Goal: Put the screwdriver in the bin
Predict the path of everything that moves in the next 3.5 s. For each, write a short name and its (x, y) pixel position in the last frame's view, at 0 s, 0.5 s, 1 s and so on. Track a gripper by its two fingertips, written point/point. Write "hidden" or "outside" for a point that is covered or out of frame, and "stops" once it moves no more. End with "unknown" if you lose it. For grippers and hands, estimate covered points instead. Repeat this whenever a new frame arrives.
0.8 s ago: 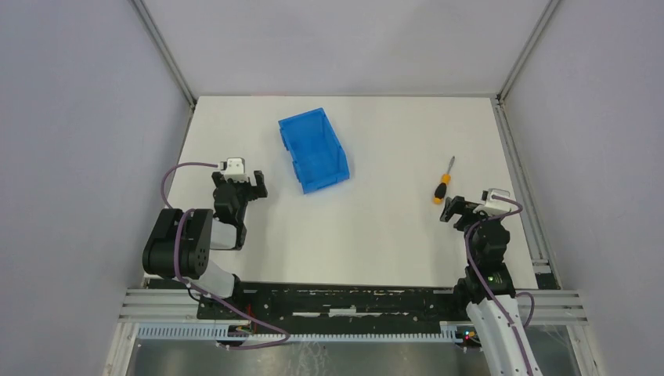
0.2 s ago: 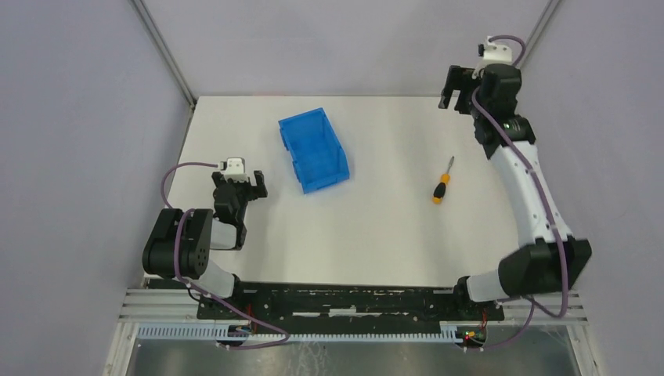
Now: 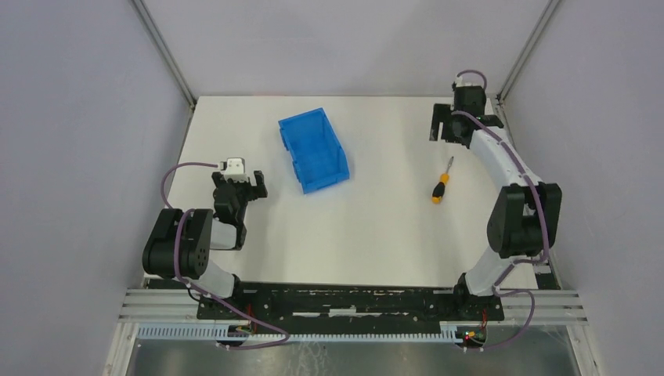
orange and black screwdriver: (443, 182) (441, 176) (429, 140) (379, 118) (312, 131) hidden (313, 163) (313, 163)
right gripper: (432, 140)/(448, 141) (436, 167)/(446, 167) (425, 139)/(433, 140) (375, 118)/(383, 118) (309, 146)/(316, 144) (305, 162)/(316, 158) (321, 152)/(338, 150) (345, 153)/(363, 153)

